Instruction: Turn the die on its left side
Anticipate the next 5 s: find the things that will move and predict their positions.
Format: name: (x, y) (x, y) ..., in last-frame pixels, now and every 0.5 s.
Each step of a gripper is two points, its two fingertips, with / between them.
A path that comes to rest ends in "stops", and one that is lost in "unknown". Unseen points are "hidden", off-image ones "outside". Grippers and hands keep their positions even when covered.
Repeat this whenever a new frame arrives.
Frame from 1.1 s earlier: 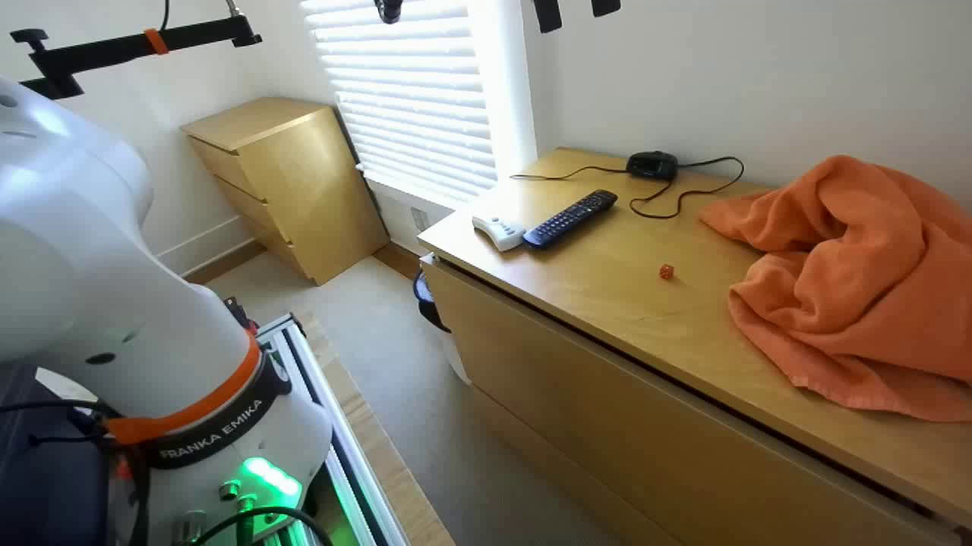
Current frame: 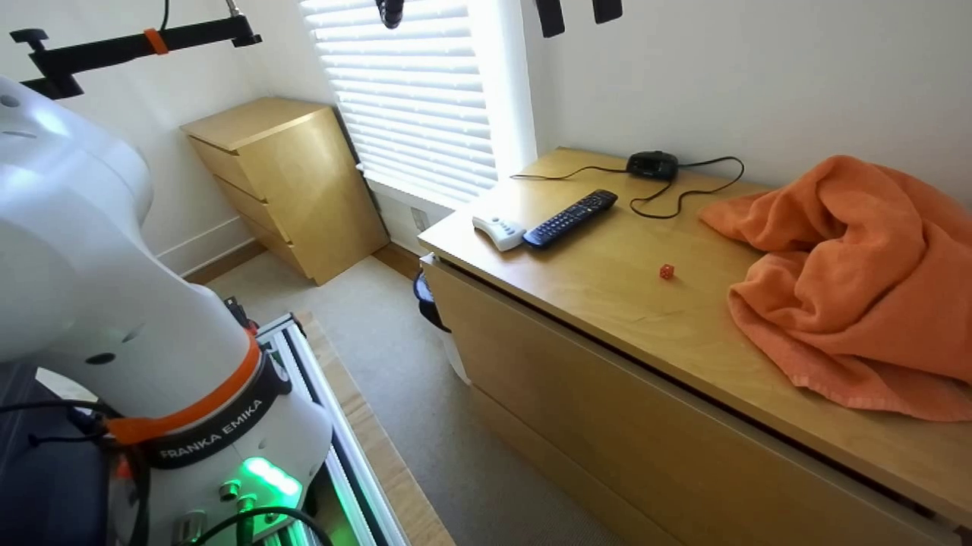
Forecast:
gripper: (613, 17)/(559, 34) (629, 136)/(593, 110) (640, 218)/(632, 170) (649, 243)/(656, 192) (647, 261)/(665, 214) (643, 287)/(666, 246) (659, 278)/(685, 241) (664, 282)/(685, 255) (660, 284)/(682, 258) (661, 275)/(669, 266) (660, 270)/(666, 264)

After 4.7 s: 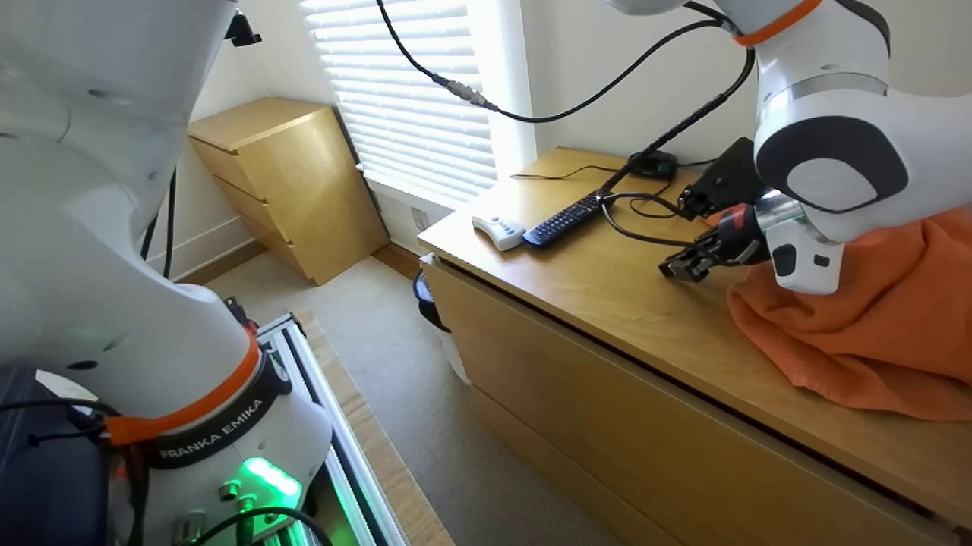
small red die: (667, 268) (665, 258) (668, 255) (676, 255) (684, 255) (690, 260) (691, 264) stops
gripper: (662, 273)/(668, 267) (660, 265)/(665, 260) (665, 262)/(669, 257) (673, 261)/(676, 257) (684, 262)/(686, 257) (691, 267)/(693, 262) (692, 270)/(694, 265) (692, 271)/(695, 266) (686, 287)/(695, 269) (690, 279)/(705, 253) (697, 246)/(715, 215)

